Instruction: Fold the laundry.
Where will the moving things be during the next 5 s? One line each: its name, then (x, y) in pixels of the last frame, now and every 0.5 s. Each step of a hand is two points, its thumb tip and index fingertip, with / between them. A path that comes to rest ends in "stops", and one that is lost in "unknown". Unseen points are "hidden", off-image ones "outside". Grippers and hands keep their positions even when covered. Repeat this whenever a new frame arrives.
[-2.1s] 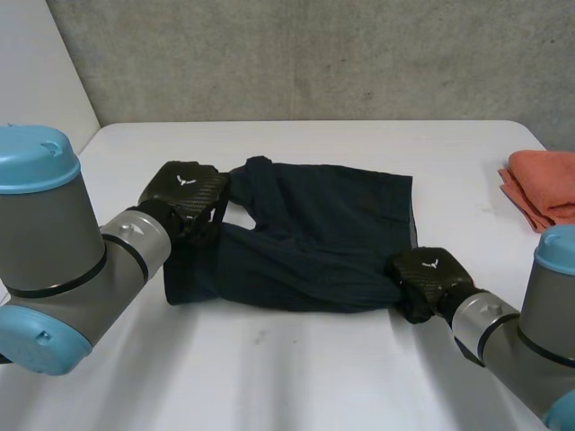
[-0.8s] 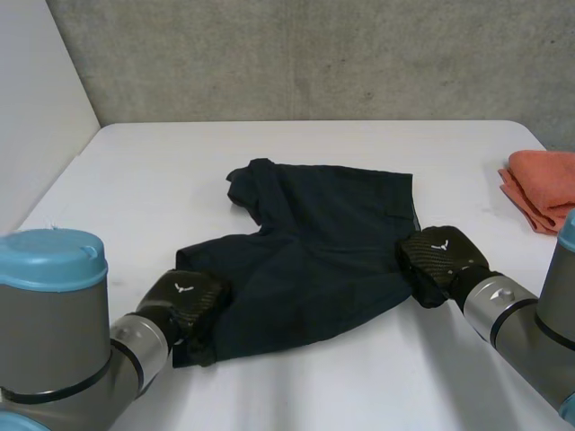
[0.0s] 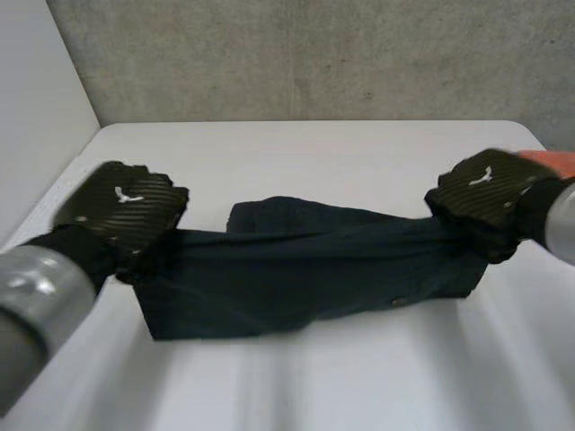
dark green shorts: (304, 268) (301, 67) (292, 177) (303, 274) (319, 297) (334, 258) (326, 258) (337, 261) (365, 267) (353, 269) (357, 271)
left robot hand: (157, 272)/(178, 235) outside (201, 205)/(203, 180) (188, 335)/(198, 307) (216, 309)/(225, 279) (268, 186)/(278, 157) (244, 202)/(263, 127) (231, 275)/(252, 187) (229, 273)/(251, 188) (239, 252)/(260, 164) (289, 224)/(315, 135)
right robot hand: (461, 246)/(435, 214) outside (385, 187)/(377, 163) (418, 320)/(405, 297) (436, 321)/(424, 297) (439, 223)/(428, 199) (453, 262)/(436, 190) (458, 321)/(439, 264) (458, 280)/(446, 250) (327, 260)/(318, 221) (403, 216)/(376, 154)

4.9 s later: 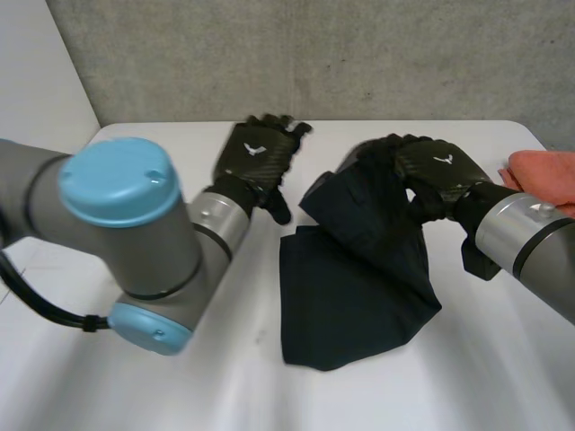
dark green shorts: (357, 269) (356, 278) (356, 280) (354, 282) (349, 287) (348, 289) (346, 290) (347, 288) (348, 287) (345, 279) (342, 270)
left robot hand: (285, 220)/(310, 129) (304, 242)/(335, 158) (323, 244)/(350, 194) (323, 252)/(336, 220) (310, 294)/(322, 260) (303, 308)/(315, 267) (295, 322)/(308, 273) (288, 317)/(309, 245) (283, 248)/(321, 145) (280, 237)/(322, 129) (278, 243)/(319, 137)
right robot hand: (403, 214)/(376, 159) (402, 224)/(375, 133) (428, 274)/(396, 184) (430, 257)/(404, 180) (378, 302)/(350, 237) (379, 299)/(354, 233) (381, 296)/(357, 230) (397, 298)/(373, 233) (392, 300)/(370, 220) (383, 297)/(364, 226) (375, 294)/(358, 239)

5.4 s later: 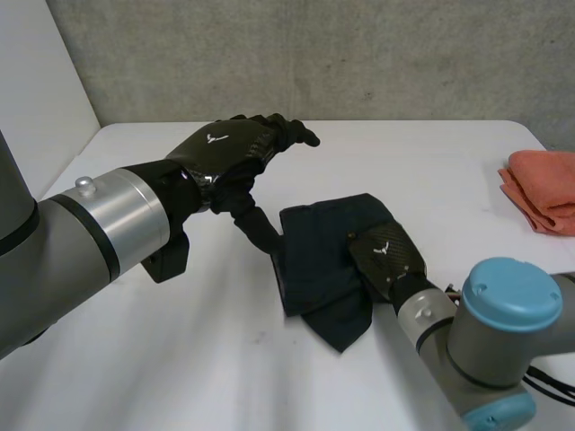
dark green shorts: (340, 262) (414, 205) (492, 156) (544, 135) stops
left robot hand: (277, 249)/(317, 144) (278, 255)/(320, 153) (280, 263)/(323, 163) (285, 273)/(327, 176) (287, 277)/(330, 182) (287, 274)/(328, 180) (284, 271)/(325, 177) (282, 268)/(322, 175) (280, 268)/(319, 175) (280, 270)/(319, 180) (280, 272)/(319, 182)
right robot hand: (368, 292)/(353, 249) (448, 219)/(435, 181) (496, 175)/(483, 141) outside outside outside outside outside (569, 176)/(547, 78) outside outside

